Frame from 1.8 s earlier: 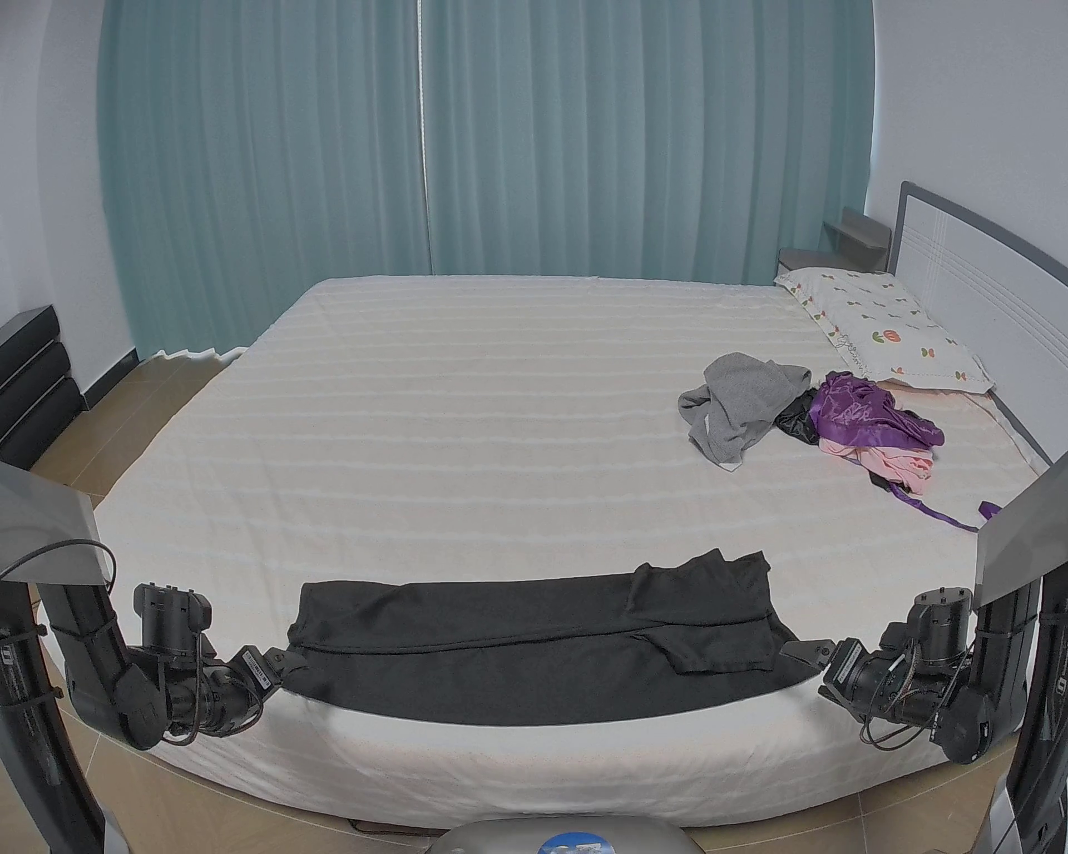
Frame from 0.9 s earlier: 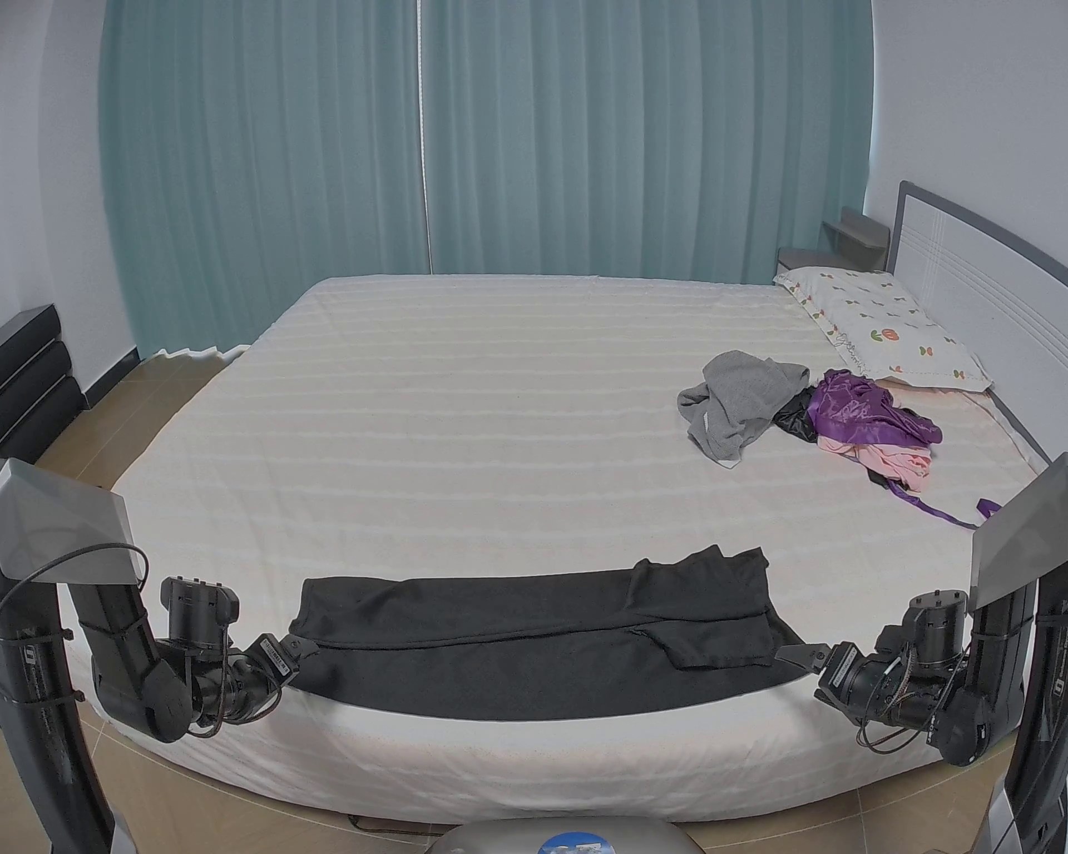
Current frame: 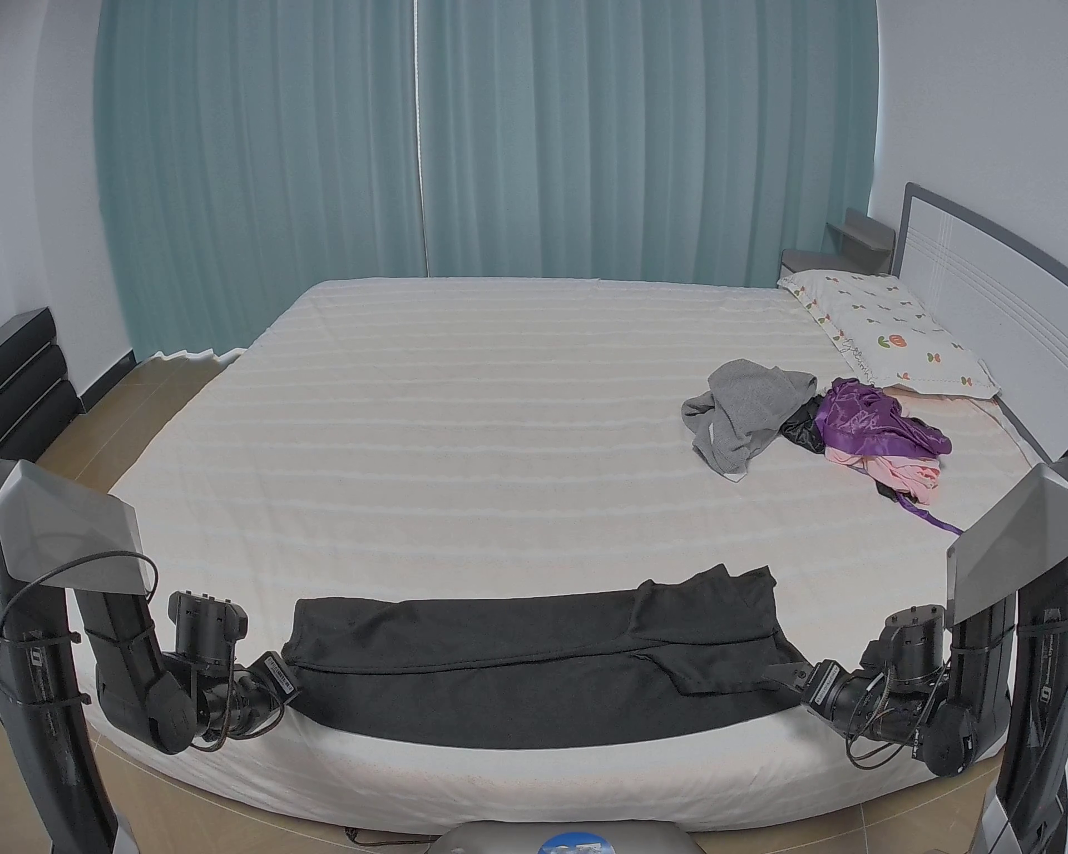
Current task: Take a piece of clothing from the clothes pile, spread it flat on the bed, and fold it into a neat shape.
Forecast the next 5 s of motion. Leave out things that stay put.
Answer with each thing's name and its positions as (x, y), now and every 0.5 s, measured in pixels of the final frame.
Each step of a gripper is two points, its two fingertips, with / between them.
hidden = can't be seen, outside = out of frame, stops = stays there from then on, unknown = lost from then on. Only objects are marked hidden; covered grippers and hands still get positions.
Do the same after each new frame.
robot's left gripper: (281, 697)/(297, 684) (281, 686)/(284, 684) (280, 688)/(282, 686) (270, 683)/(273, 680) (265, 689)/(268, 687) (259, 710)/(277, 700) (233, 694)/(288, 659) (280, 665)/(330, 618) (294, 690)/(346, 647) (293, 682)/(334, 649) (299, 643)/(302, 640)
robot's right gripper: (769, 672)/(812, 707) (761, 669)/(807, 703) (771, 676)/(779, 682) (786, 677)/(789, 680) (793, 689)/(796, 692) (779, 702)/(805, 716) (789, 653)/(834, 686) (805, 615)/(840, 657) (802, 622)/(837, 665) (786, 636)/(823, 676) (774, 624)/(813, 664)

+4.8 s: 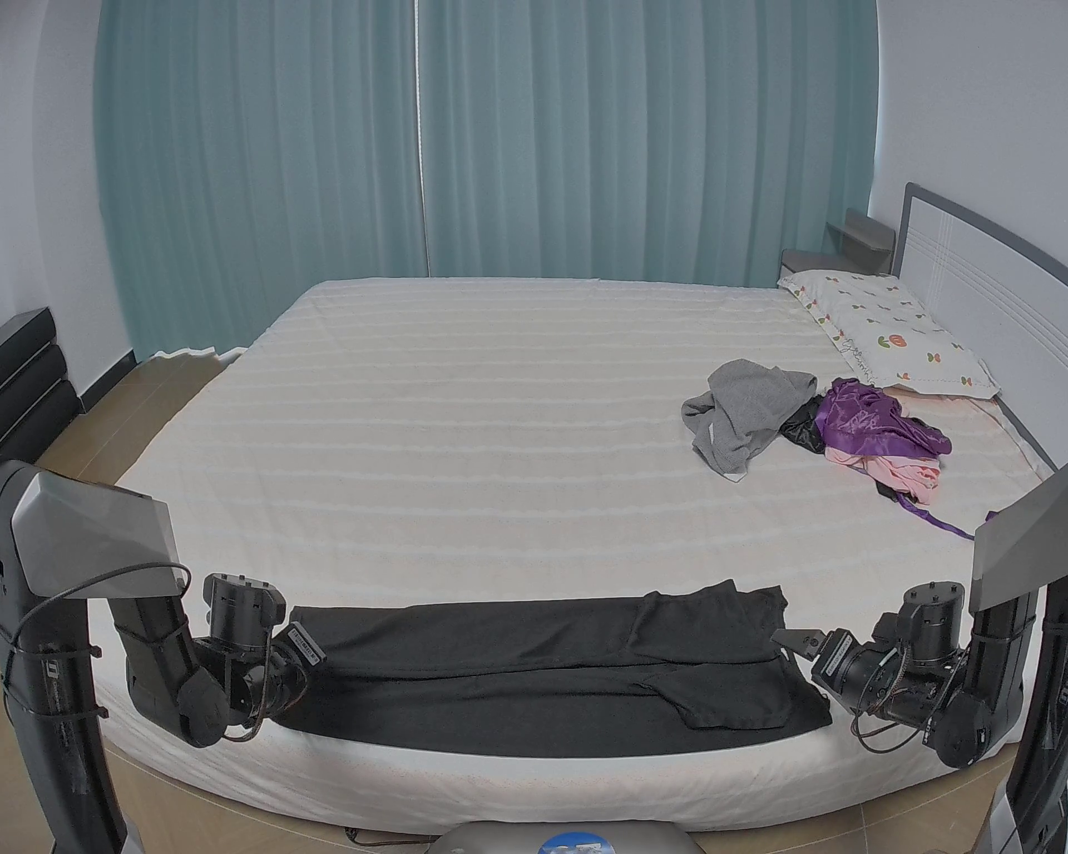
black garment: (549, 676) (549, 676) (549, 676) (549, 676) (544, 663) (539, 637) (539, 639) (544, 666) (545, 668) stops
robot's left gripper: (301, 657)/(304, 655) (297, 631)/(300, 629) (292, 627)/(295, 624) (289, 626)/(292, 623) (292, 576)/(295, 573) (295, 518)/(298, 516) (299, 523)/(302, 521) (291, 577)/(294, 574) (292, 628)/(295, 625) (278, 655)/(312, 632) (265, 618)/(318, 578)
robot's right gripper: (777, 637)/(815, 676) (758, 624)/(801, 664) (731, 616)/(780, 653) (761, 641)/(764, 643) (768, 585)/(771, 588) (768, 524)/(771, 527) (764, 524)/(767, 527) (769, 575)/(772, 578) (769, 638)/(772, 640) (757, 639)/(778, 653) (766, 586)/(809, 628)

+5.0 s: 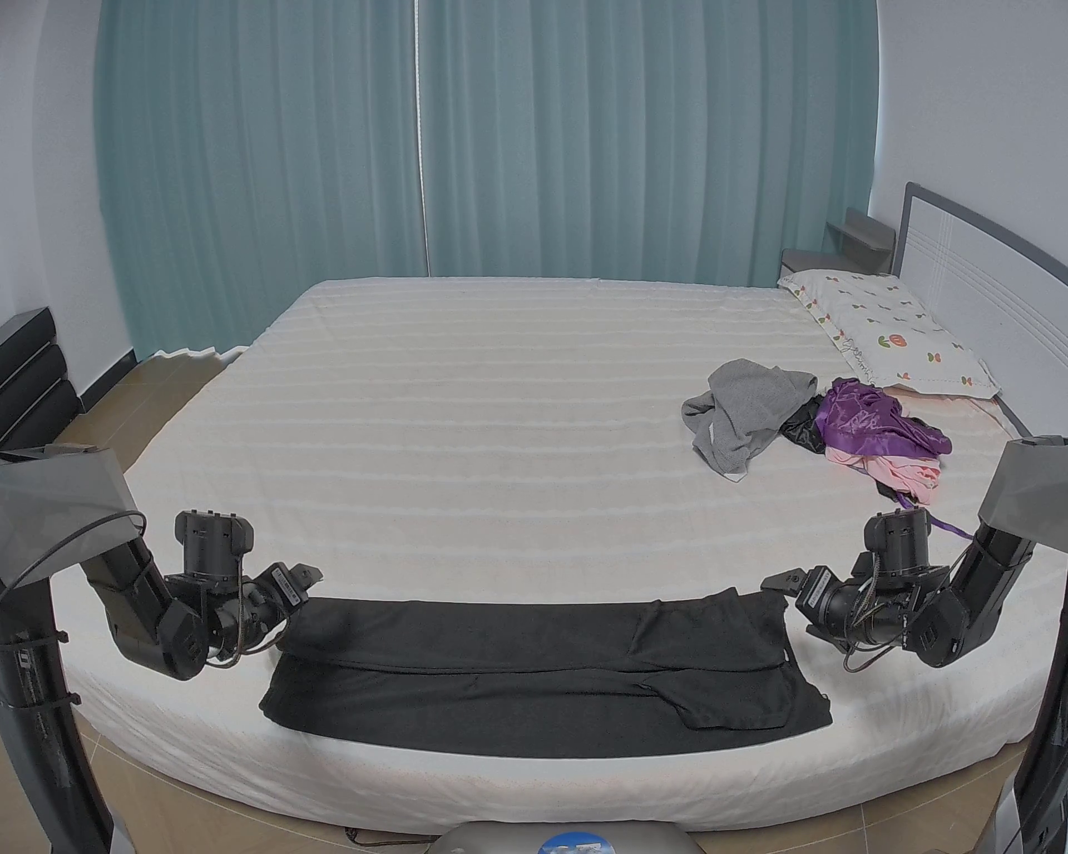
robot's left gripper: (265, 618)/(318, 578) (291, 608)/(341, 569) (284, 611)/(334, 573) (287, 610)/(330, 580) (296, 597)/(299, 595) (296, 596)/(299, 594) (286, 609)/(314, 587) (274, 616)/(322, 576) (266, 616)/(313, 574) (259, 632)/(303, 586) (253, 661)/(297, 615)
robot's right gripper: (766, 586)/(809, 628) (767, 570)/(807, 612) (763, 577)/(803, 619) (759, 576)/(799, 617) (754, 574)/(794, 614) (751, 569)/(791, 608) (748, 572)/(791, 606) (769, 588)/(772, 591) (761, 575)/(787, 595) (781, 543)/(821, 584) (800, 571)/(834, 619)

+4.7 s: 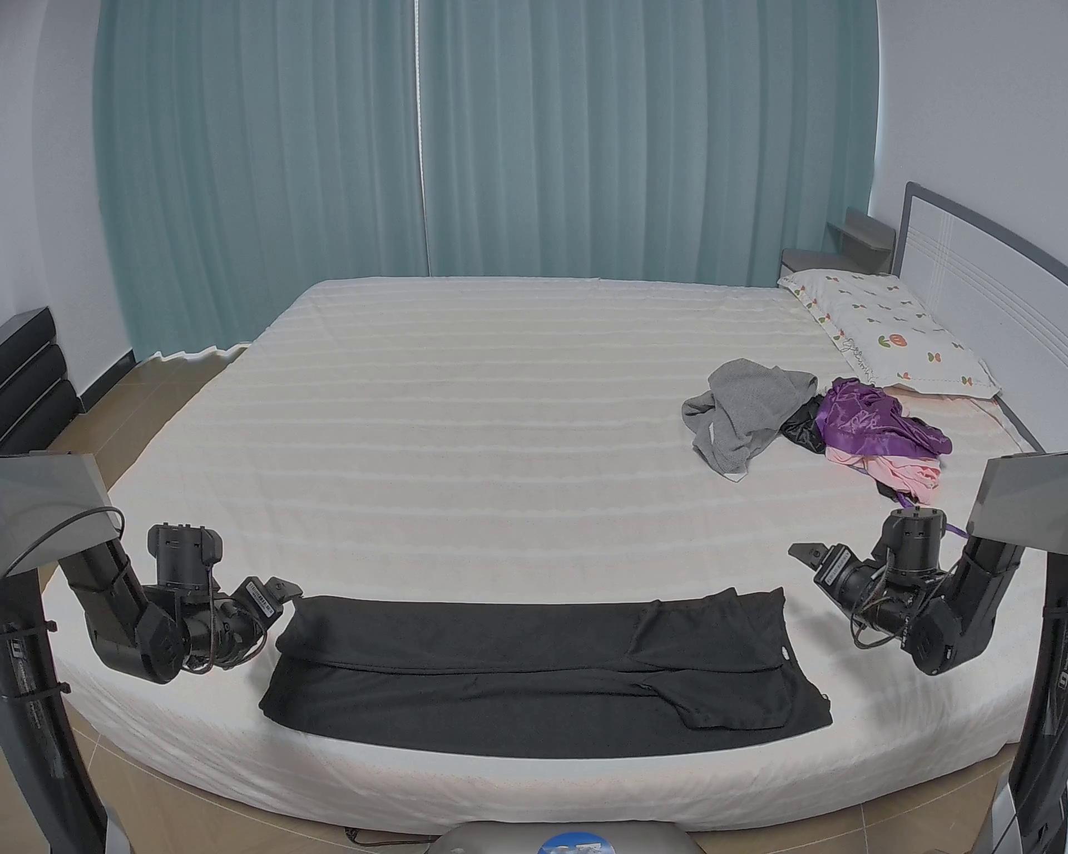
black garment: (547, 674) (547, 664) (546, 654) (546, 644) (546, 644) (546, 644) (546, 657) (547, 681) stops
robot's left gripper: (254, 640)/(298, 594) (255, 673)/(300, 628) (258, 678)/(307, 638) (280, 673)/(283, 671) (274, 678)/(277, 675) (246, 664)/(296, 624) (242, 647)/(286, 601) (259, 638)/(302, 591) (270, 635)/(318, 591) (275, 638)/(327, 610) (279, 648)/(334, 628)
robot's right gripper: (792, 552)/(832, 593) (797, 579)/(828, 627) (791, 600)/(823, 647) (791, 604)/(823, 651) (791, 607)/(824, 653) (791, 608)/(823, 654) (791, 608)/(823, 655) (791, 611)/(824, 657) (785, 619)/(818, 663) (780, 630)/(815, 673) (779, 633)/(815, 675)

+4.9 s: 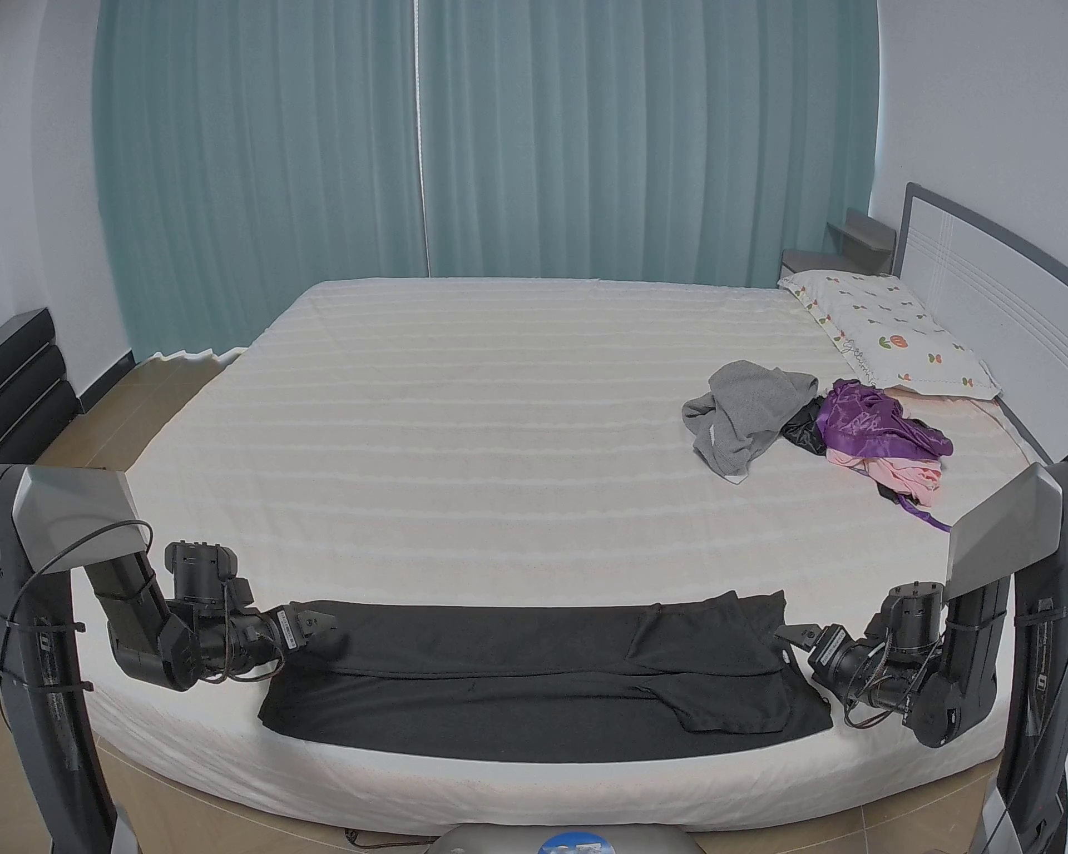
black garment: (547, 679) (547, 679) (547, 679) (547, 675) (547, 666) (534, 656) (514, 656) (469, 656) (417, 656) (401, 661) (399, 663)
robot's left gripper: (279, 643)/(334, 623) (280, 661)/(339, 647) (305, 658)/(311, 657) (299, 647)/(304, 646) (300, 643)/(305, 642) (307, 631)/(312, 630) (319, 612)/(324, 610) (345, 601)/(351, 599) (407, 602)/(414, 601) (455, 595)/(462, 594) (438, 619)/(521, 602)

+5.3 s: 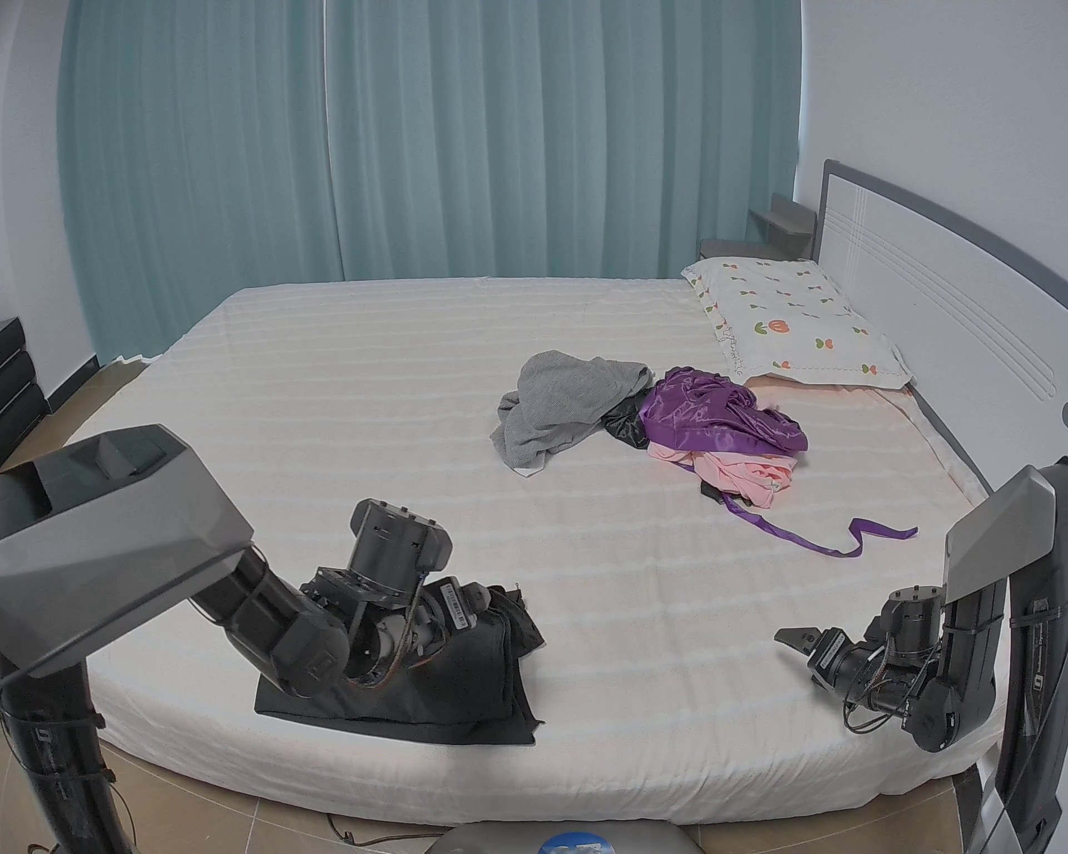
black garment: (400, 664) (411, 664) (455, 664) (512, 666) (548, 669) (585, 671) (602, 674) (606, 676) stops
robot's left gripper: (403, 627)/(482, 597) (345, 659)/(403, 604) (310, 669)/(356, 610) (318, 674)/(361, 615) (334, 670)/(380, 613) stops
robot's right gripper: (779, 636)/(815, 677) (779, 636)/(815, 677) (763, 640)/(801, 679) (696, 649)/(743, 678) (679, 663)/(732, 679) (686, 681)/(733, 689) (731, 700)/(735, 701) (729, 709)/(761, 711) (703, 626)/(757, 640) (688, 584)/(732, 601) (730, 585)/(733, 586)

